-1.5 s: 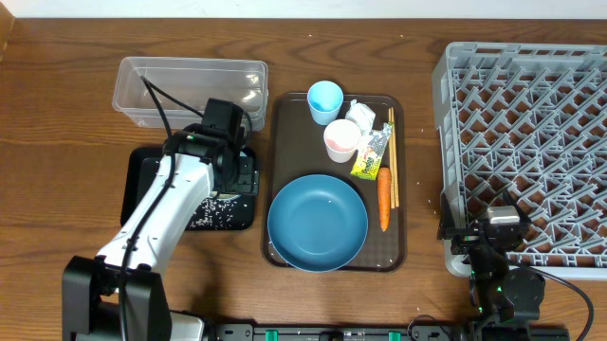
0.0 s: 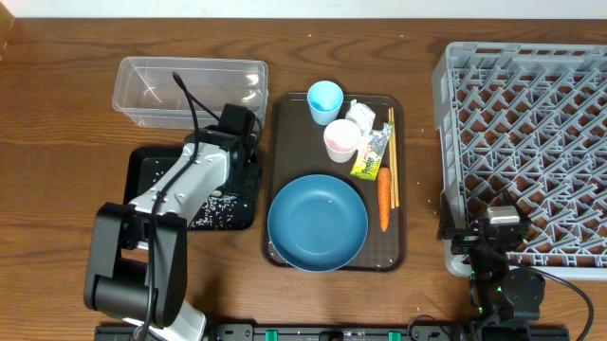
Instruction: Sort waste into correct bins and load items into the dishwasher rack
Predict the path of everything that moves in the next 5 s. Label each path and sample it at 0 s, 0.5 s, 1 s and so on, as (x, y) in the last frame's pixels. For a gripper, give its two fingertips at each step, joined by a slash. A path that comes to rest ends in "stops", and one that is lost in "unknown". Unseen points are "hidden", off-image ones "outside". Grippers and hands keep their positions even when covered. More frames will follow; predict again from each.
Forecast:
light blue bowl: (222, 174) (222, 174) (222, 174) (221, 173) (219, 171) (218, 168) (216, 165) (215, 166) (206, 164) (193, 161) (193, 160)
white rice: (218, 187) (218, 187) (218, 187) (218, 186) (216, 186) (214, 183) (211, 180) (205, 193) (204, 200) (200, 199) (198, 201)
robot's left gripper: (223, 185)/(251, 191) (226, 182)/(250, 187) (229, 183)/(248, 187) (238, 185)/(239, 185) (240, 175)/(241, 175) (255, 160)/(256, 160) (236, 149)/(236, 149) (229, 155)/(230, 154) (208, 148)/(208, 148) (193, 148)/(192, 147) (190, 144)/(190, 144)

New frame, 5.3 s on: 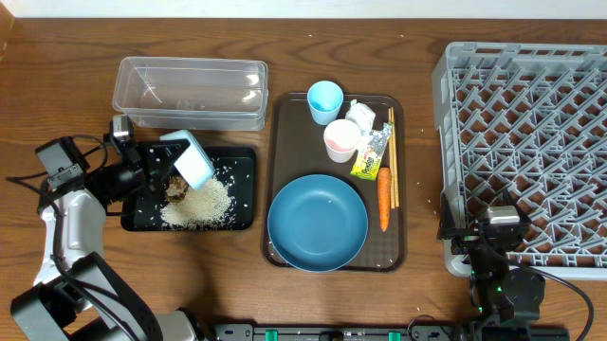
light blue bowl: (192, 160) (192, 163) (201, 169) (211, 173) (208, 166) (210, 157) (214, 156) (213, 155) (204, 144) (210, 139) (225, 138)
robot's left gripper: (188, 143)/(188, 142) (188, 143)/(188, 143) (209, 150)/(209, 149) (230, 167)/(231, 166) (234, 163)/(235, 163) (221, 129)/(222, 129) (218, 138)/(217, 138) (210, 138)/(209, 137) (199, 122)/(199, 122) (200, 123)/(200, 123) (231, 110)/(231, 110)

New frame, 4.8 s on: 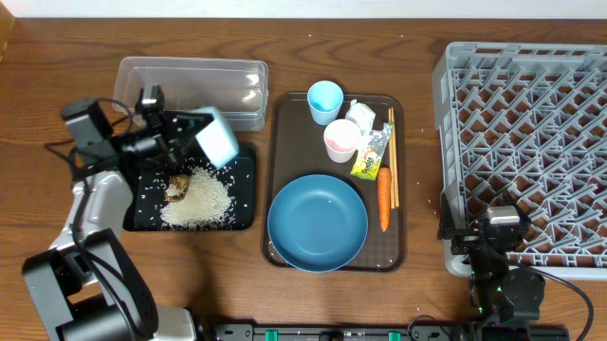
light blue bowl: (214, 136) (242, 140) (269, 144) (284, 145) (279, 141) (291, 143) (296, 143) (296, 146) (301, 144) stops
robot's left gripper: (214, 117)/(214, 117) (268, 111)/(268, 110) (288, 141)/(289, 141) (318, 153)/(319, 153) (310, 149)/(311, 149) (325, 150)/(326, 150) (326, 149)/(327, 150) (323, 152)/(325, 153) (320, 151)/(326, 152) (319, 151)/(325, 152) (282, 154)/(325, 162)

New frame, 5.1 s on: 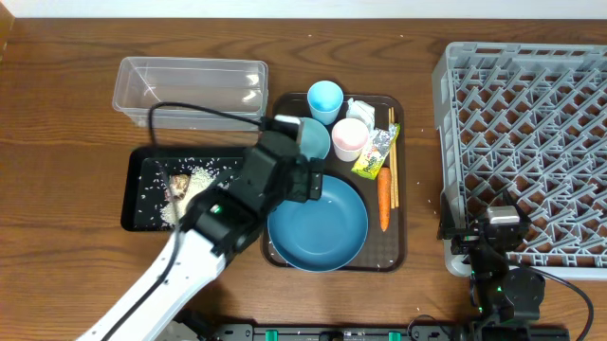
robot's left gripper: (278, 155)/(322, 163) (272, 168)/(319, 177) (337, 195)/(377, 215) (353, 193)/(401, 213) (377, 185)/(423, 207) (374, 172)/(422, 188) (373, 182)/(419, 191) (367, 184)/(412, 191) stops

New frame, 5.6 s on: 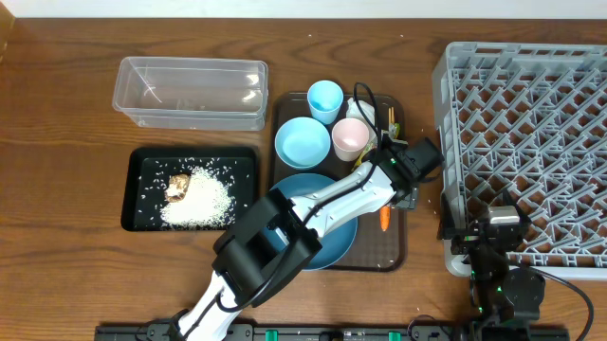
robot's left gripper: (365, 187)/(402, 195) (372, 190)/(397, 196) (375, 194)/(398, 199) stops

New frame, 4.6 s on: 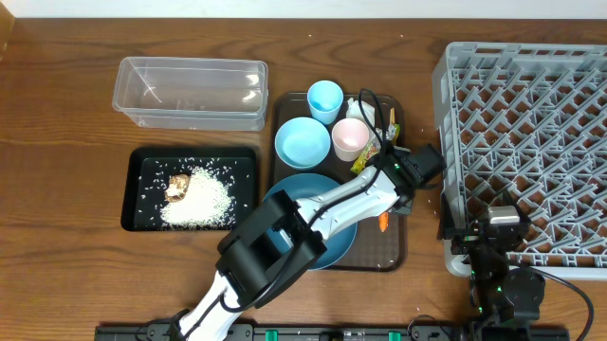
orange carrot: (384, 198) (384, 198) (374, 191) (364, 183) (339, 169) (255, 160) (197, 166) (187, 175) (207, 178) (215, 184) (217, 184)
robot's left gripper: (378, 196)/(392, 200) (379, 196)/(391, 199) (380, 197)/(390, 199) (387, 185)/(398, 187) (333, 163)/(345, 163) (246, 155)/(257, 151) (182, 172)/(191, 166) (183, 179)/(191, 171) (203, 181)/(213, 175) (201, 186)/(217, 176) (198, 188)/(215, 177)

